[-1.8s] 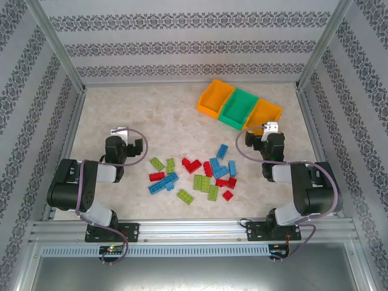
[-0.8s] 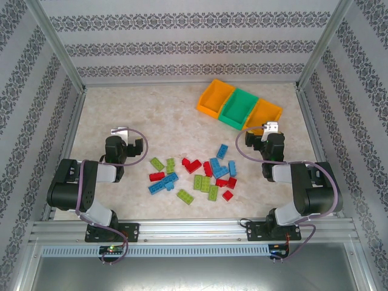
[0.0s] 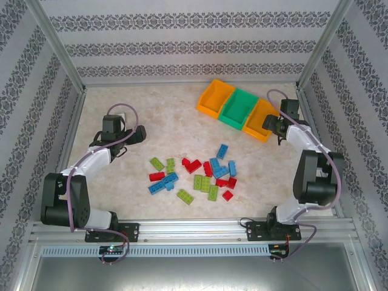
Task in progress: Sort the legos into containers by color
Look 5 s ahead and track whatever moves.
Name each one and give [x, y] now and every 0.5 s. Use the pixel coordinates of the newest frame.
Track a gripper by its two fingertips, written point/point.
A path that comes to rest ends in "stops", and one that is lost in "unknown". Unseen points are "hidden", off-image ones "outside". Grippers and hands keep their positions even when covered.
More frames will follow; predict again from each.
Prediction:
orange bin: [215, 98] [197, 110] [178, 122] [167, 130] stops
green bin: [238, 109] [222, 115] [205, 123] [194, 128] stops
orange bin: [263, 119] [248, 121] [232, 124] [221, 126] stops
blue lego brick: [232, 169] [232, 169] [232, 169] [232, 169] [232, 169] [232, 169] [232, 169] [232, 169] [232, 167] [220, 149] [202, 128]
robot's left gripper: [122, 135]/[141, 131] [122, 143]/[141, 138] [121, 144]/[141, 139] [121, 146]/[140, 141] [121, 146]/[140, 141] [124, 146]/[143, 141] [125, 145]/[144, 140] [125, 146]/[144, 140] [125, 147]/[144, 141] [128, 147]/[147, 143] [134, 149]/[153, 145]
robot's right gripper: [268, 124]/[283, 130] [265, 129]/[270, 131] [241, 130]/[244, 130] [230, 130]/[238, 129] [226, 136]/[241, 134] [227, 160]/[239, 159] [225, 166]/[235, 166] [228, 165]/[234, 164] [229, 163]/[234, 163] [221, 146]/[225, 146] [199, 121]/[204, 122]

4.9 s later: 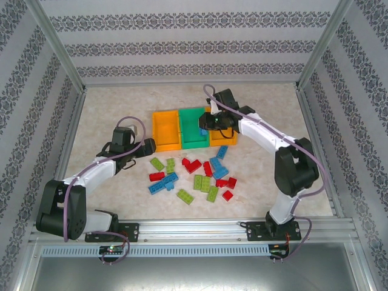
blue lego brick: [203, 128] [198, 128] stops
green lego brick: [157, 164] [157, 164] [157, 164] [157, 164] [155, 165] [153, 164] [156, 152] [158, 144] hidden [169, 133] [169, 133]
robot's left gripper: [133, 148]/[152, 144] [135, 163]/[154, 156] [143, 171]/[162, 162] [143, 171]/[160, 162] [144, 171]/[158, 164] [148, 169]/[156, 165] [149, 166]/[156, 163] [157, 131]/[164, 129] [164, 129]/[173, 128] [162, 130]/[176, 129] [159, 129]/[175, 127]
robot's right gripper: [201, 124]/[206, 124] [197, 120]/[202, 121] [194, 119]/[203, 120] [195, 124]/[208, 124] [197, 121]/[213, 121] [200, 127]/[216, 127] [204, 131]/[220, 130] [202, 157]/[218, 153] [205, 190]/[221, 185] [207, 198]/[223, 196] [204, 198]/[220, 196]

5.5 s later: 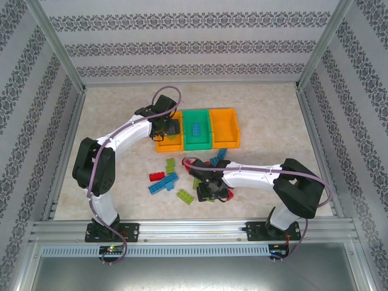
green lego brick: [212, 194] [213, 194] [212, 189] hidden hidden [177, 138] stops
robot's left gripper: [158, 132]/[174, 130] [157, 133]/[173, 131] [153, 134]/[169, 132] [143, 145]/[161, 143] [138, 159]/[156, 154] [144, 168]/[162, 163] [145, 178]/[163, 173] [148, 177]/[166, 172] [149, 177]/[166, 173] [150, 179]/[166, 175] [150, 179]/[163, 175]
robot's right gripper: [204, 198]/[217, 196] [209, 197]/[216, 196] [208, 182]/[214, 181] [181, 140]/[186, 140] [169, 126]/[176, 127] [167, 126]/[180, 127] [194, 133]/[209, 134] [202, 139]/[218, 140] [203, 140]/[218, 141] [206, 139]/[221, 140] [211, 139]/[227, 141]

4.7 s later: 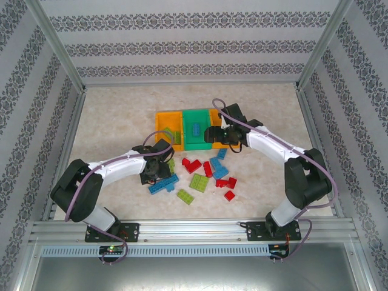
long red lego brick: [157, 176] hidden hidden hidden hidden [222, 134] stops
square red lego brick: [232, 182] [232, 182] [232, 182] [232, 182] [232, 182] [232, 182] [232, 182] hidden hidden [224, 126] [222, 129]
robot's left gripper: [150, 180]/[165, 176] [150, 175]/[163, 172] [193, 137]/[206, 136] [219, 124]/[231, 125] [218, 126]/[233, 125] [218, 125]/[234, 125] [217, 125]/[233, 125] [212, 127]/[229, 127] [196, 136]/[213, 137] [176, 153]/[195, 153] [165, 162]/[184, 162]
robot's right gripper: [208, 137]/[224, 139] [216, 138]/[232, 141] [233, 145]/[249, 150] [234, 169]/[249, 172] [228, 179]/[243, 183] [225, 180]/[239, 184] [228, 181]/[236, 184] [230, 175]/[237, 177] [229, 139]/[235, 140] [222, 123]/[228, 125] [218, 123]/[229, 126]

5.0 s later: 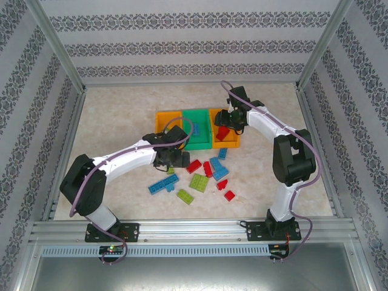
robot's left gripper: [164, 162]/[184, 162] [159, 171]/[178, 175] [156, 180]/[173, 185] [148, 186]/[166, 191] [146, 186]/[162, 191] [148, 184]/[163, 190] [152, 184]/[164, 189] [152, 184]/[165, 190] [149, 187]/[163, 193] [153, 188]/[163, 192] [154, 188]/[160, 190]

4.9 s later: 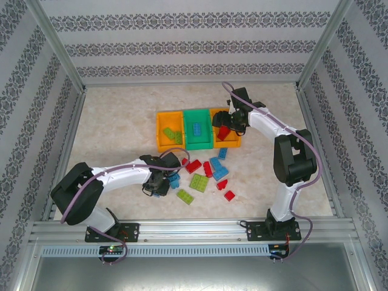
blue lego brick: [159, 189] hidden hidden hidden [199, 136] stops
blue lego brick: [216, 164] [216, 164] [216, 164] hidden hidden hidden hidden hidden [200, 126] stops
robot's left gripper: [155, 189]/[161, 191] [157, 168]/[164, 170] [190, 131]/[196, 132] [193, 126]/[204, 126] [189, 127]/[206, 127] [181, 132]/[199, 131] [168, 141]/[187, 142] [160, 159]/[180, 162] [162, 171]/[180, 176] [165, 189]/[184, 186] [176, 197]/[193, 190]
robot's right gripper: [216, 124]/[231, 128] [218, 126]/[233, 129] [221, 144]/[236, 147] [214, 164]/[228, 163] [213, 167]/[226, 165] [215, 167]/[222, 165] [212, 158]/[218, 157] [199, 128]/[204, 128] [194, 124]/[205, 126] [196, 123]/[209, 125] [205, 124]/[218, 128]

